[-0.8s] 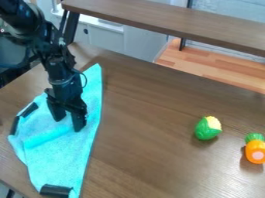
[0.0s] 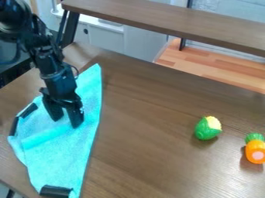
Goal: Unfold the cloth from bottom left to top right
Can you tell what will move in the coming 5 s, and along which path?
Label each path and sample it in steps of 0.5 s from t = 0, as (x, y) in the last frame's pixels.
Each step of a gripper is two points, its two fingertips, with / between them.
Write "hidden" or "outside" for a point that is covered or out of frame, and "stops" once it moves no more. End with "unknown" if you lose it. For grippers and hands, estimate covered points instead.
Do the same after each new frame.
black robot gripper: (57, 119)/(77, 126) (38, 109)/(60, 116) (20, 99)/(43, 105) (10, 107)/(33, 111) (11, 111)/(34, 115) (19, 114)/(30, 116) (22, 115)/(30, 116) (23, 116)/(31, 117) (24, 118)/(29, 119) (25, 119)/(28, 120) (32, 107)/(36, 108)

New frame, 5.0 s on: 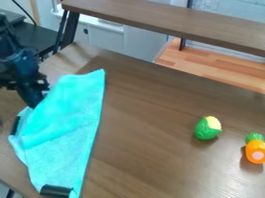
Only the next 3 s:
turquoise cloth with black tape strips: (61, 131) (62, 132) (62, 133) (68, 129) (83, 130) (95, 131) (98, 131)
black robot gripper: (32, 107)/(36, 108) (56, 100)/(60, 100) (88, 98)/(92, 98) (111, 98)/(116, 97) (131, 98)/(136, 98) (149, 102)/(154, 102) (154, 113)/(160, 111)

